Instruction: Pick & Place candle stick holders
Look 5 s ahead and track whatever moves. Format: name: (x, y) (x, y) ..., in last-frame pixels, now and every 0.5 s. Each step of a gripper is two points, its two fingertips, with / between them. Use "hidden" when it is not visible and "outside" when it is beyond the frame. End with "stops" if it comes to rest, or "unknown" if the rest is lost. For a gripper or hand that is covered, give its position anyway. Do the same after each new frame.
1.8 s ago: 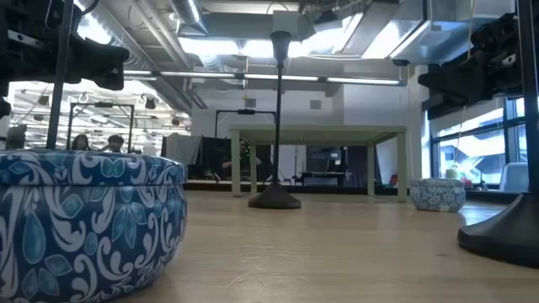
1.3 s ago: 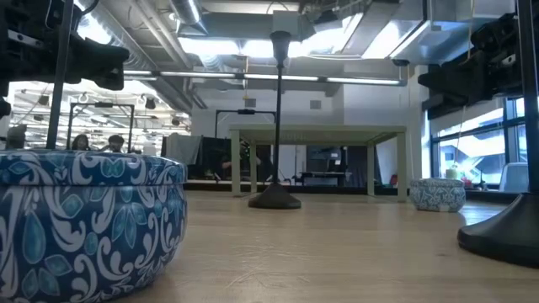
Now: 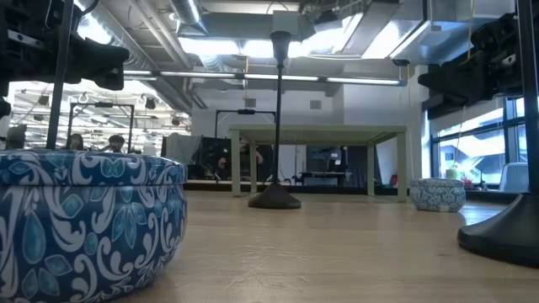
robot's left gripper: (126, 56)/(126, 56) (126, 56)/(126, 56) (126, 56)/(126, 56) (132, 56)/(131, 56) (133, 46)/(132, 46) (142, 43)/(141, 42) (148, 21)/(145, 17) outside outside stops
robot's right gripper: (418, 80)/(418, 80) (418, 80)/(418, 80) (418, 80)/(418, 80) (419, 77)/(419, 77) (421, 51)/(421, 51) (427, 19)/(427, 19) (400, 6)/(397, 10) (341, 37)/(337, 45) (290, 65)/(286, 75) (265, 75)/(263, 85) (265, 79)/(264, 85)

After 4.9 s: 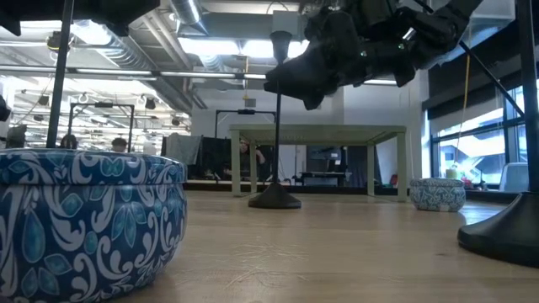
black candlestick holder: (277, 120) (299, 103) (322, 86) (341, 74) (350, 81) (358, 88) stops
black candlestick holder: (527, 130) (527, 130) (527, 130) (527, 130) (527, 130) (527, 130) (527, 130) (527, 130) (527, 130) (528, 138) (530, 161)
robot's left gripper: (161, 3)/outside (156, 1)/outside outside outside outside outside outside outside outside outside outside
robot's right gripper: (265, 78)/(263, 86) (265, 49)/(265, 50) outside (343, 52)/(344, 52) (357, 68)/(358, 68) (353, 68)/(357, 69) (350, 69)/(360, 71) (362, 43)/(368, 52) outside/(470, 37) (519, 45)/(449, 81) outside/(462, 55)

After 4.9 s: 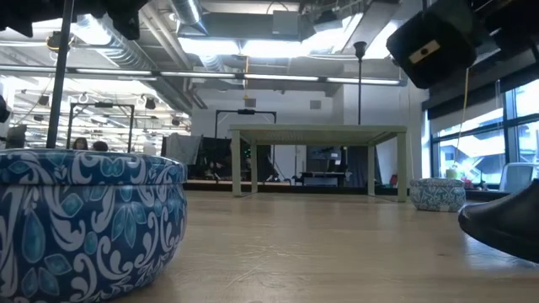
black candlestick holder: (532, 168) (522, 130) (532, 139) (500, 126) (342, 77) (349, 24) (370, 49) (363, 74) (363, 75) (365, 75) (368, 74)
robot's right gripper: outside/(472, 46) outside/(496, 117) outside/(483, 34) (436, 2)/(419, 18) outside outside (359, 29)/(359, 29) (350, 63)/(350, 63) (350, 64)/(350, 64) (345, 64)/(350, 65) (348, 50)/(354, 53)

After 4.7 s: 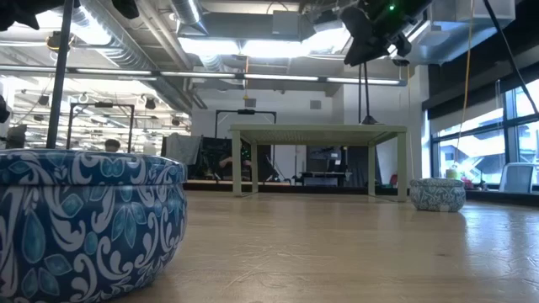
black candlestick holder: (57, 97) (57, 97) (57, 97) (57, 97) (57, 97) (57, 97) (57, 97) (60, 96) (133, 67) (244, 37) (302, 42)
robot's left gripper: outside outside outside outside outside (133, 21)/(110, 5) (98, 43)/(65, 21) (107, 3)/outside outside outside outside
robot's right gripper: (345, 61)/(351, 63) (353, 45)/(360, 48) (356, 39)/(365, 43) (365, 46)/(375, 51) (396, 64)/(401, 76) outside/(391, 24) outside outside/(375, 12) outside/(373, 16) (407, 31)/(390, 59) (409, 42)/(395, 69)

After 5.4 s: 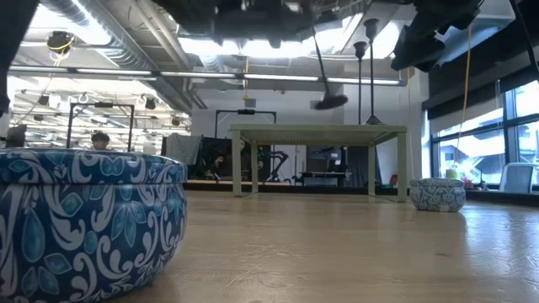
black candlestick holder: (321, 61) (319, 81) (318, 88) (317, 89) (318, 89) (318, 89) (320, 90) stops
robot's left gripper: (314, 23)/(315, 21) (315, 55)/(316, 54) (314, 61)/(315, 60) (314, 61)/(315, 60) (318, 59)/(319, 58) (318, 61)/(319, 61) (319, 64)/(321, 62) (318, 60)/(321, 56) (273, 7)/outside outside (2, 33)/outside
robot's right gripper: (409, 42)/(394, 69) (409, 42)/(394, 69) (409, 42)/(394, 69) (409, 42)/(394, 69) (409, 42)/(394, 69) (409, 42)/(394, 69) (409, 42)/(394, 69) (405, 45)/(391, 70) (383, 35)/(374, 59) (366, 16)/(357, 40) (359, 2)/(350, 28)

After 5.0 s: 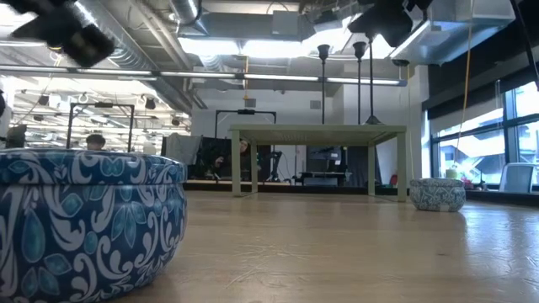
black candlestick holder: hidden hidden hidden hidden hidden hidden hidden hidden hidden (290, 19) (311, 48)
robot's left gripper: (2, 33)/outside outside outside outside outside outside outside outside outside outside (315, 36)/(315, 35)
robot's right gripper: (359, 2)/(350, 28) outside/(347, 6) outside/(349, 4) outside/(337, 4) outside outside outside outside outside outside/(332, 12) (371, 20)/(355, 42)

